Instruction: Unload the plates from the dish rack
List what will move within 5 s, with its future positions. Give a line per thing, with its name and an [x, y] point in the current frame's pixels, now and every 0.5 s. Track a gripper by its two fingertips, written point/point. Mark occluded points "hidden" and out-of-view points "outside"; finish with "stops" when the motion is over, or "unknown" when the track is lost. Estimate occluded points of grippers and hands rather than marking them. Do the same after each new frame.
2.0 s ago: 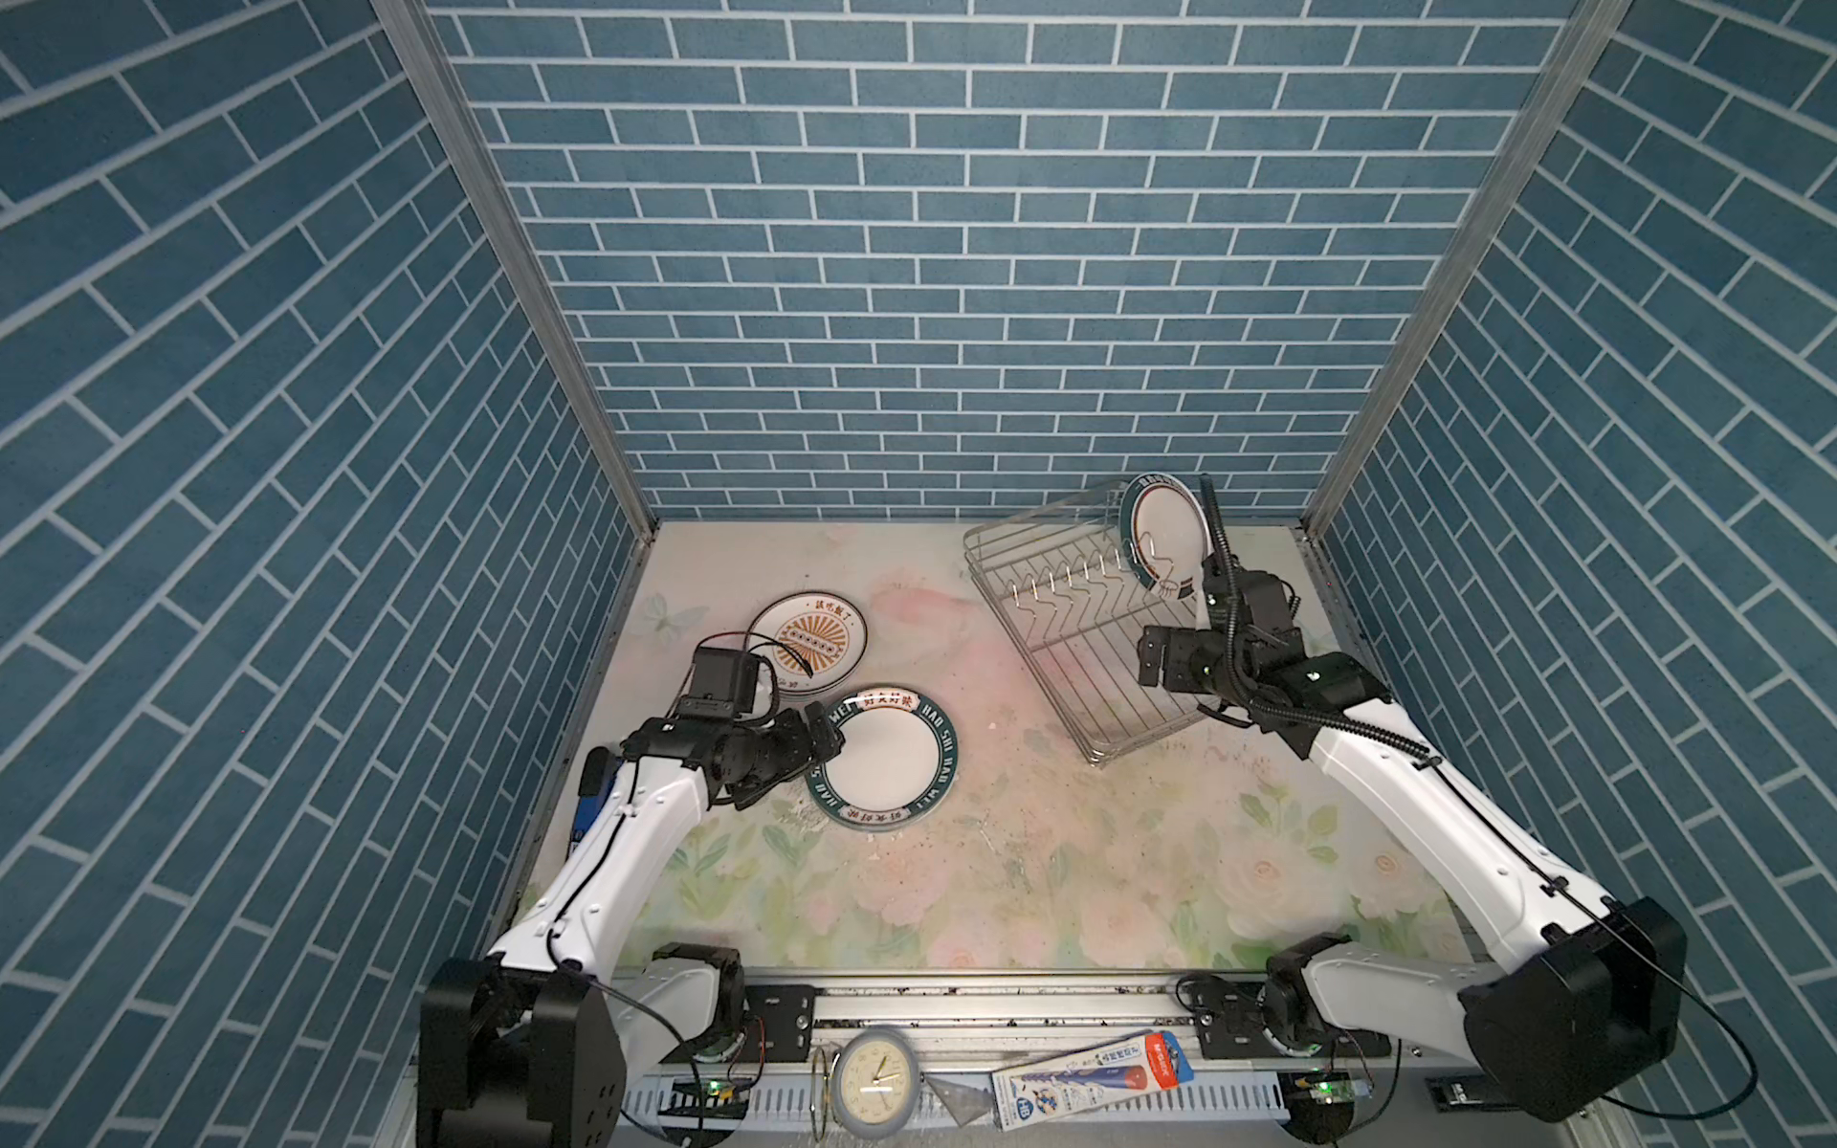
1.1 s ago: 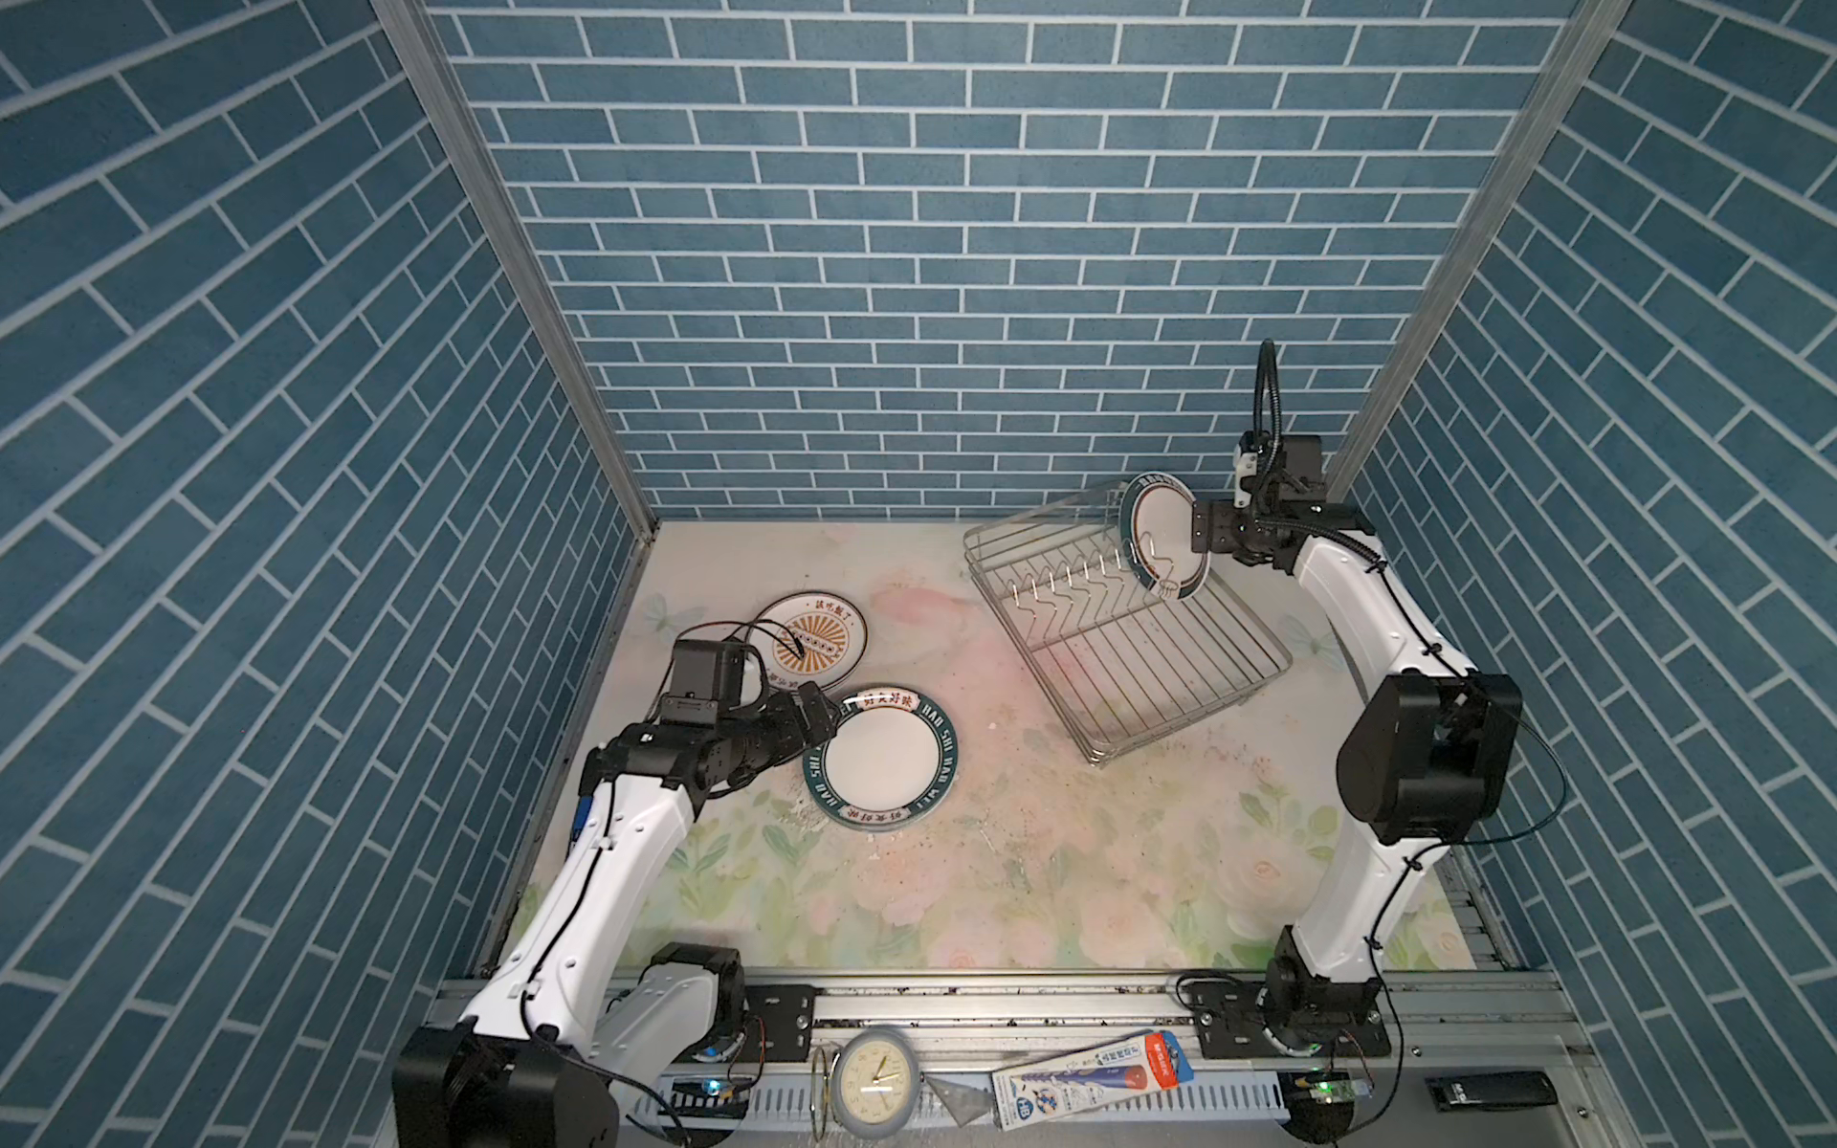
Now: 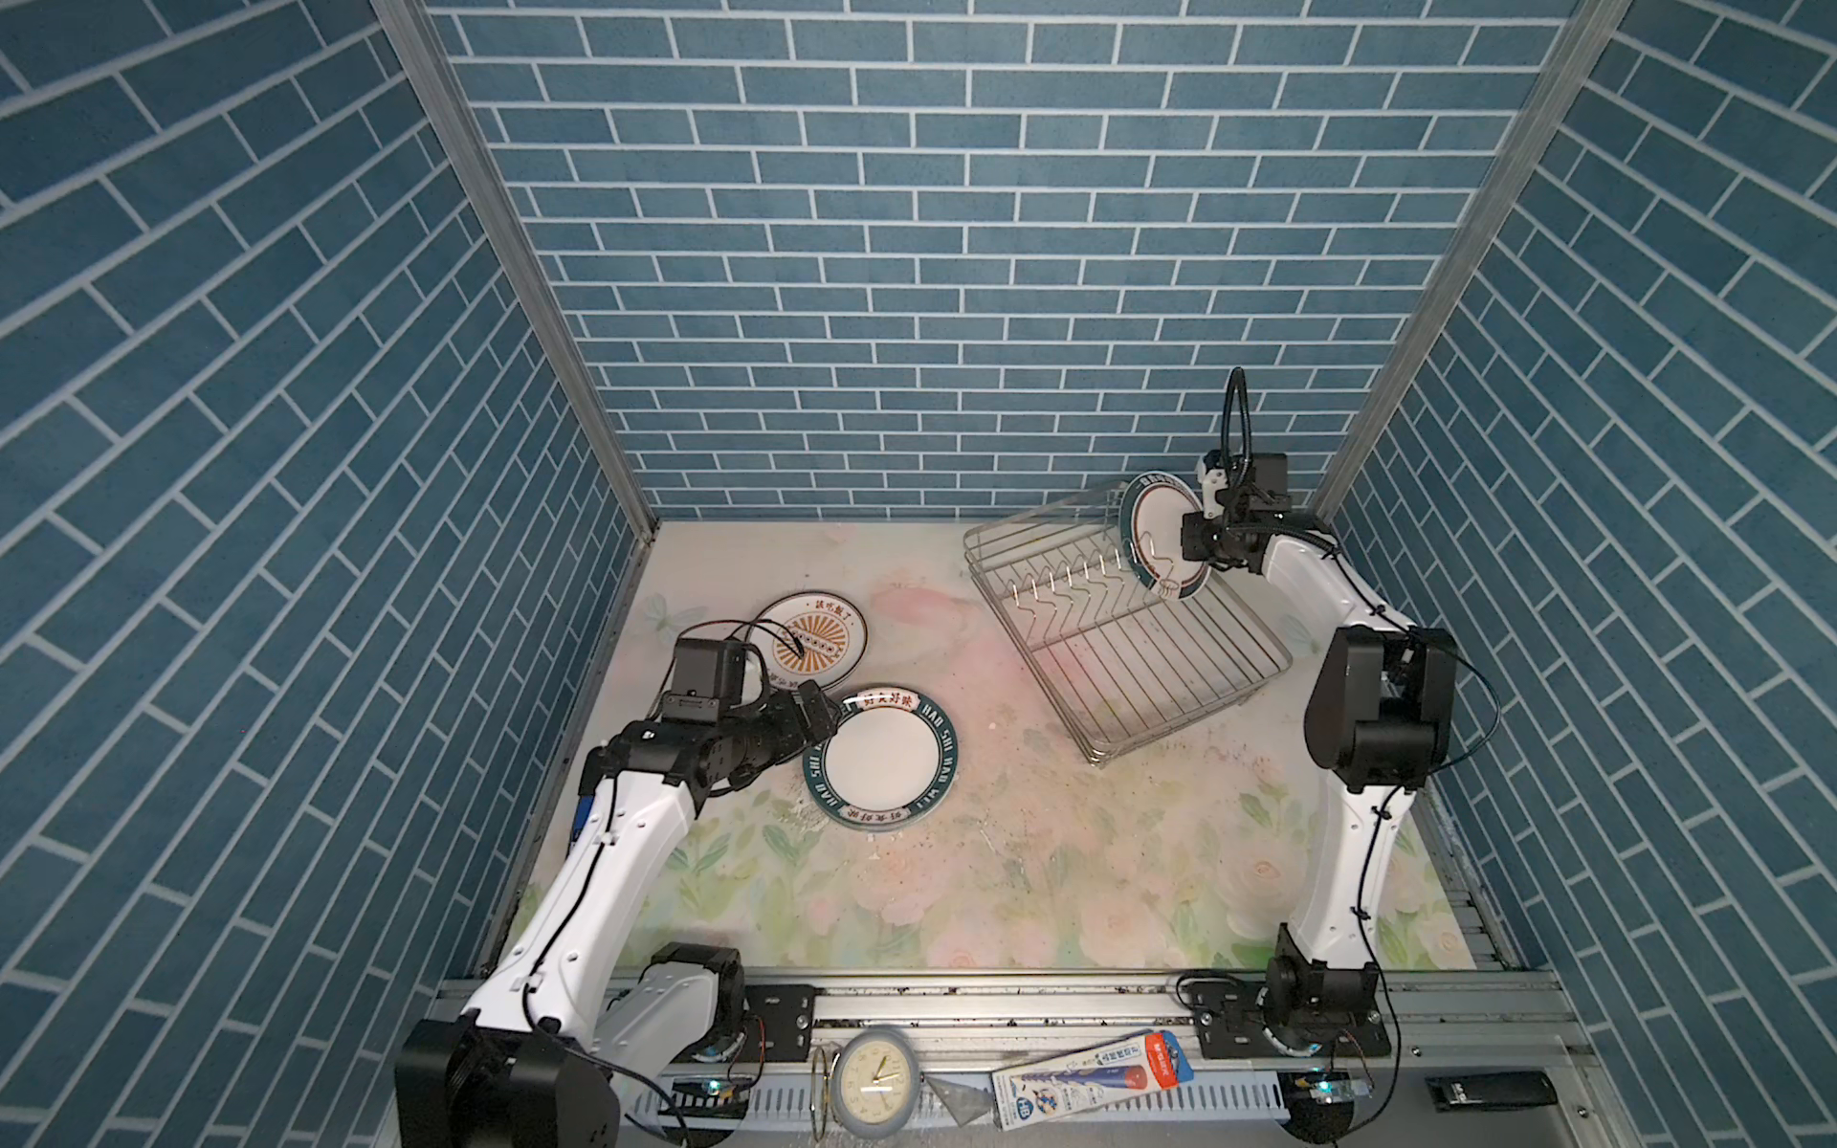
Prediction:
plate with green and red rim: [1165, 534] [1176, 550] [1190, 556] [1233, 501] [1144, 568] [1028, 611] [987, 631] [973, 635] [956, 651] [870, 677] [874, 727]
left gripper: [841, 723]/[821, 689] [846, 716]/[823, 683] [852, 710]/[826, 678] [857, 704]/[829, 673] [895, 699]/[866, 669] [933, 672]/[893, 649] [941, 651]/[901, 634] [927, 655]/[895, 641] [910, 668]/[886, 656] [827, 697]/[809, 689] [829, 743]/[811, 734]
right gripper: [1180, 554]/[1183, 519] [1192, 572]/[1193, 545] [1205, 579]/[1205, 556] [1245, 547]/[1252, 524] [1165, 599]/[1180, 608] [1053, 631]/[1074, 649] [1013, 649]/[1033, 663] [996, 649]/[1017, 663] [980, 646]/[1003, 661] [1033, 623]/[1051, 657] [1085, 633]/[1098, 672]

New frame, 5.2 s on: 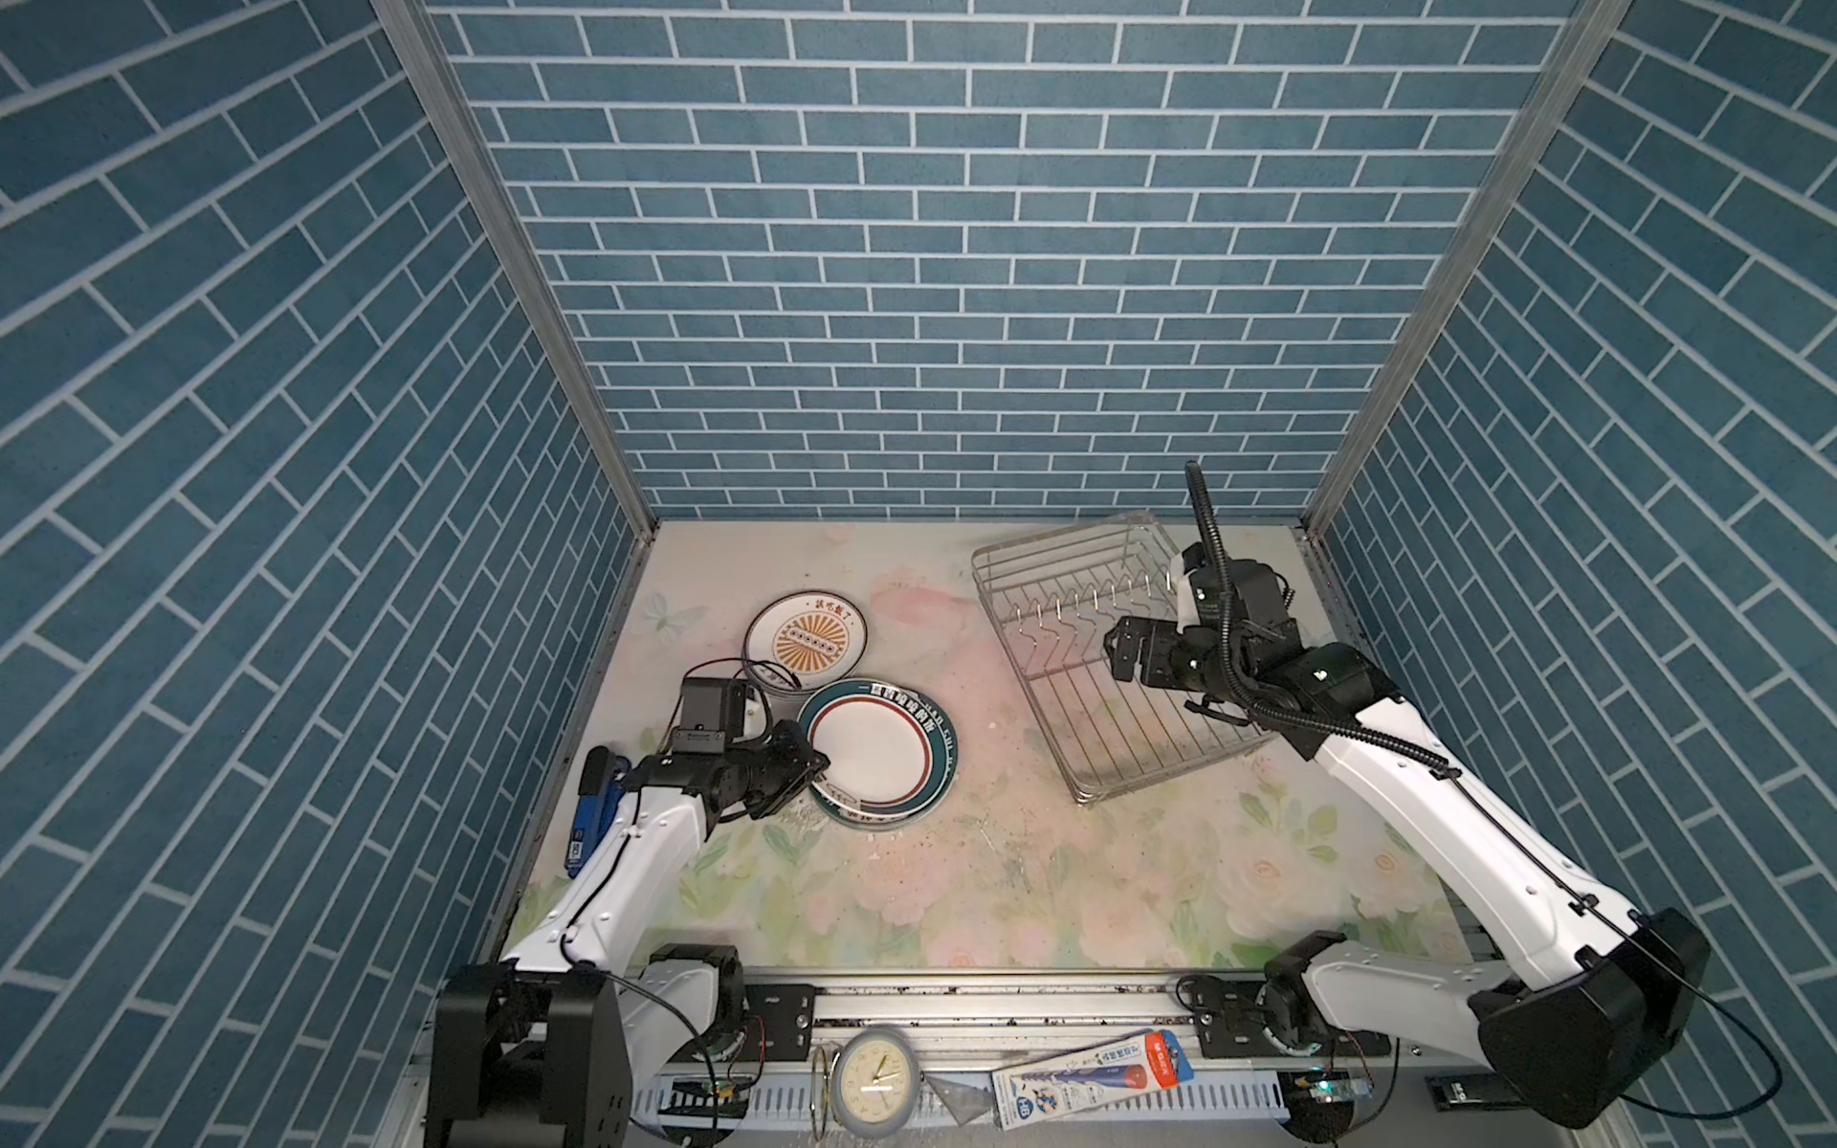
left gripper: [830, 761]/[812, 752] [837, 763]/[817, 752] [838, 761]/[818, 747] [845, 761]/[825, 737] [824, 737]/[771, 727] [795, 707]/[702, 718] [796, 691]/[692, 697] [802, 687]/[702, 685] [800, 685]/[701, 684] [797, 680]/[700, 681] [795, 669]/[698, 672]
right gripper: [1105, 637]/[1117, 677] [1103, 644]/[1117, 684] [1093, 648]/[1112, 688] [1091, 649]/[1111, 689] [1142, 639]/[1202, 673] [1206, 627]/[1315, 654] [1225, 643]/[1343, 660] [1222, 654]/[1333, 670] [1226, 650]/[1334, 673] stops

